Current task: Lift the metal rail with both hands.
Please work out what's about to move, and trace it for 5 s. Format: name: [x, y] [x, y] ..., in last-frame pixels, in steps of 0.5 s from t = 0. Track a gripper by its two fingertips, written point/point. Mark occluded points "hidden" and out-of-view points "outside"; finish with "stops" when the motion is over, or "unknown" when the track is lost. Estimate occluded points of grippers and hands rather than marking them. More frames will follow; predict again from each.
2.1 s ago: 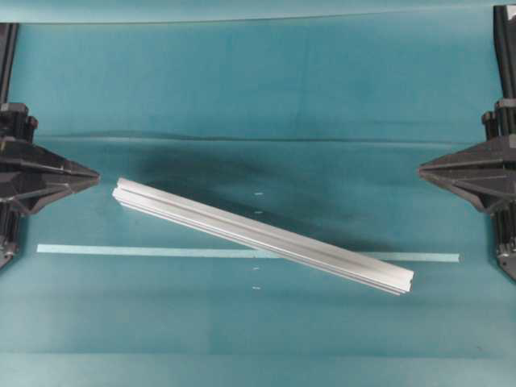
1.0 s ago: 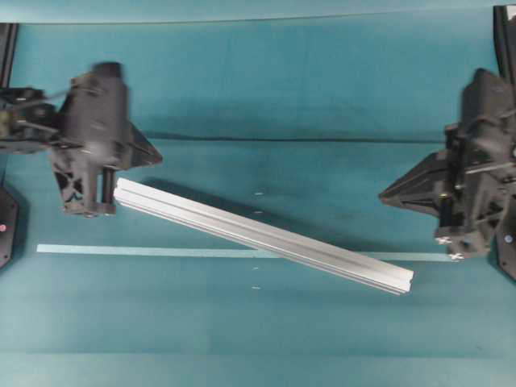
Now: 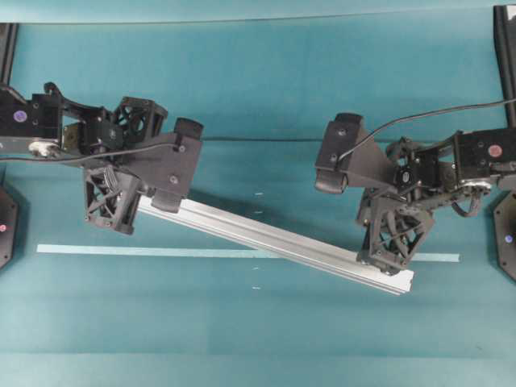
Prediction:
silver metal rail: [263, 236] [263, 236] [263, 236] [263, 236] [263, 236] [263, 236] [263, 236] [263, 235] [265, 231] [268, 225] [272, 212]
robot's left gripper: [172, 188]/[172, 190] [185, 169]/[166, 224] [183, 177]/[166, 230] [186, 184]/[171, 236] [186, 182]/[173, 231] [185, 185]/[173, 233] [185, 185]/[173, 231] [179, 201]/[174, 221] [180, 201]/[174, 221] [179, 194]/[173, 214] [170, 167]/[164, 190]
robot's right gripper: [355, 229]/[356, 225] [348, 272]/[357, 217] [334, 274]/[346, 221] [331, 284]/[343, 233] [337, 286]/[348, 237] [342, 287]/[354, 239] [343, 289]/[354, 241] [345, 279]/[350, 259] [345, 281]/[351, 261] [348, 282]/[354, 261] [364, 263]/[370, 238]

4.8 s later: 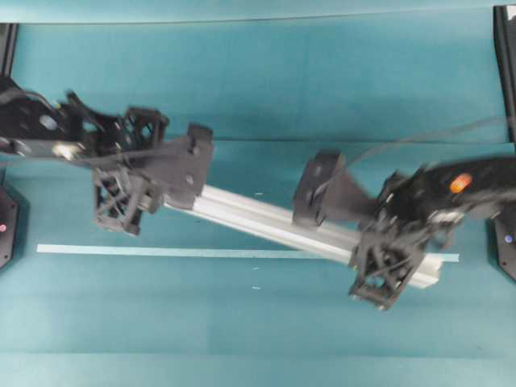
silver metal rail: [270, 221] [274, 196] [278, 171] [276, 164] [278, 156] [279, 150] [277, 154] [275, 181] [264, 208] [260, 219] [258, 227]
robot's left gripper: [173, 178]/[166, 200] [165, 142]/[158, 168] [165, 124]/[158, 153] [154, 126]/[148, 157] [148, 146]/[147, 176] [149, 144]/[148, 174] [147, 144]/[147, 173] [166, 176]/[165, 200] [168, 198]/[167, 219] [176, 209]/[175, 228] [174, 216]/[174, 234]
robot's right gripper: [359, 269]/[366, 246] [386, 251]/[392, 224] [418, 233]/[423, 202] [424, 226]/[428, 193] [430, 183]/[432, 153] [434, 178]/[436, 147] [430, 174]/[432, 143] [397, 209]/[400, 182] [367, 230]/[368, 207] [352, 242]/[354, 221] [349, 249]/[350, 228]

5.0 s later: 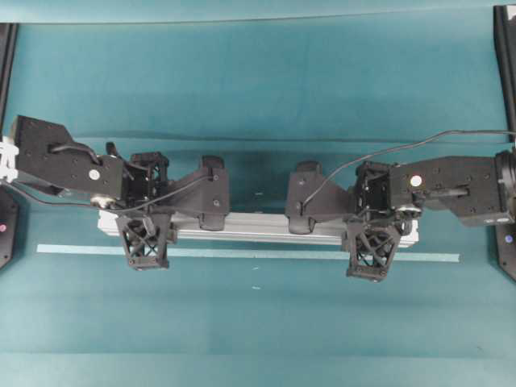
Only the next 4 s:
robot's left gripper: [175, 216]/[174, 234] [176, 225]/[175, 243] [177, 225]/[176, 243] [181, 226]/[180, 244] [185, 217]/[184, 258] [182, 213]/[179, 264] [173, 191]/[169, 249] [167, 173]/[162, 237] [151, 157]/[144, 226]
robot's right gripper: [349, 249]/[351, 228] [346, 253]/[347, 232] [346, 254]/[347, 233] [344, 254]/[345, 234] [340, 268]/[343, 223] [330, 268]/[333, 218] [321, 236]/[326, 179] [349, 216]/[351, 151] [424, 204]/[421, 134]

